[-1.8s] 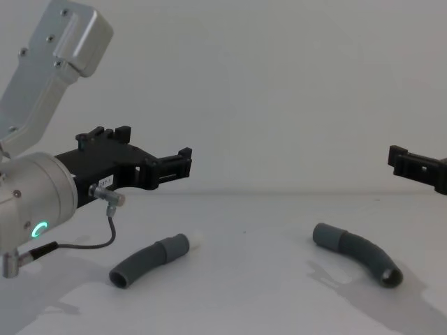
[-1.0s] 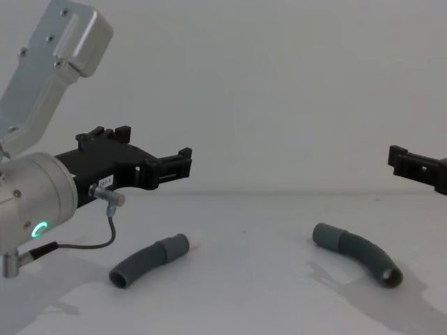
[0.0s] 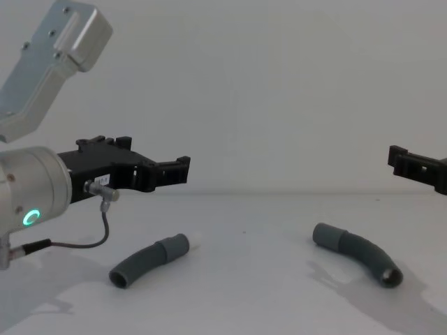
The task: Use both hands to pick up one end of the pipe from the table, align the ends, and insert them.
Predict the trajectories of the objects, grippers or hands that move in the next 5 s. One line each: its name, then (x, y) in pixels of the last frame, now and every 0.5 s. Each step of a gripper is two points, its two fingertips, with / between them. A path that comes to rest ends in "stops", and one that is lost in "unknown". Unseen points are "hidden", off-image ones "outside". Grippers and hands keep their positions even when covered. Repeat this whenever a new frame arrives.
robot's left gripper: (126, 141)/(182, 162) (122, 164)/(172, 183) (124, 181)/(169, 201) (129, 193)/(170, 215) (133, 203)/(173, 225) (136, 212)/(175, 234) (140, 222)/(178, 244) (143, 228)/(182, 250) (143, 231)/(182, 253) (145, 233)/(183, 254) (152, 237)/(180, 252)

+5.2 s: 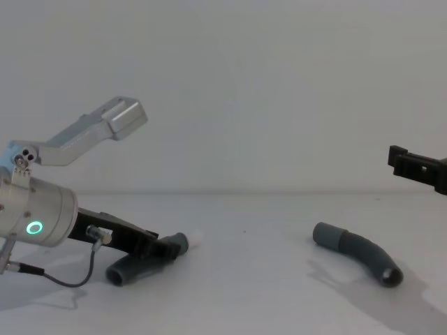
robot's right gripper: (396, 160)/outside (396, 160)/outside (385, 161)/(445, 147) (365, 188)/(416, 171) (356, 204)/(402, 189) (350, 217)/(394, 202) (341, 240)/(383, 220) (337, 251)/(378, 229) (336, 259)/(376, 238) (336, 261)/(377, 240) (342, 259)/(370, 245)

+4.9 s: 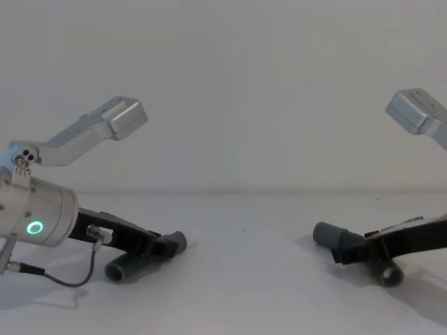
gray hose with white connector: (151, 255) (151, 255) (151, 255) (151, 255) (148, 224) (146, 196) (155, 181) (163, 168) (163, 164) (166, 164) (173, 166)
gray hose with socket cuff: (360, 251) (359, 250) (357, 249) (356, 248) (354, 206) (346, 166) (331, 167) (319, 170) (327, 185) (330, 193) (329, 193)
robot's left gripper: (158, 240)/(172, 248) (158, 240)/(172, 248) (158, 240)/(172, 248) (158, 240)/(171, 247) (155, 209)/(169, 217) (155, 182)/(167, 192) (166, 163)/(176, 175) (178, 149)/(186, 163) (177, 146)/(183, 161) (183, 145)/(187, 161) (191, 149)/(195, 165)
robot's right gripper: (341, 260)/(372, 244) (351, 254)/(364, 248) (352, 254)/(363, 249) (352, 250)/(363, 245) (350, 206)/(362, 200) (341, 167)/(352, 160) (321, 162)/(330, 153) (309, 174)/(314, 163) (319, 191)/(322, 178) (321, 197)/(323, 184) (319, 195)/(321, 182)

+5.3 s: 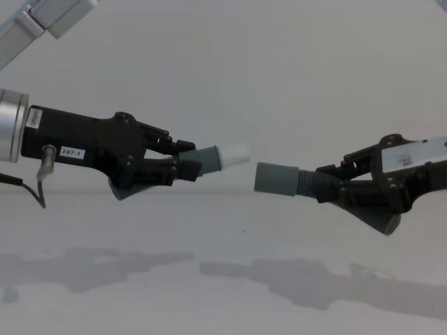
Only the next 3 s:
gray hose with white connector: (176, 167) (177, 170) (177, 172) (179, 174) (181, 175) (183, 179) (185, 183)
gray hose with socket cuff: (328, 192) (328, 188) (328, 183) (324, 180) (321, 178) stops
robot's left gripper: (192, 150)/(196, 166) (193, 152)/(197, 168) (193, 155)/(197, 171) (194, 156)/(198, 172) (196, 157)/(200, 173) (200, 159)/(204, 175) (204, 164)/(207, 182)
robot's right gripper: (318, 194)/(321, 182) (320, 190)/(323, 178) (319, 186)/(322, 174) (315, 183)/(318, 172) (311, 180)/(314, 169) (310, 177)/(313, 165) (309, 176)/(311, 164)

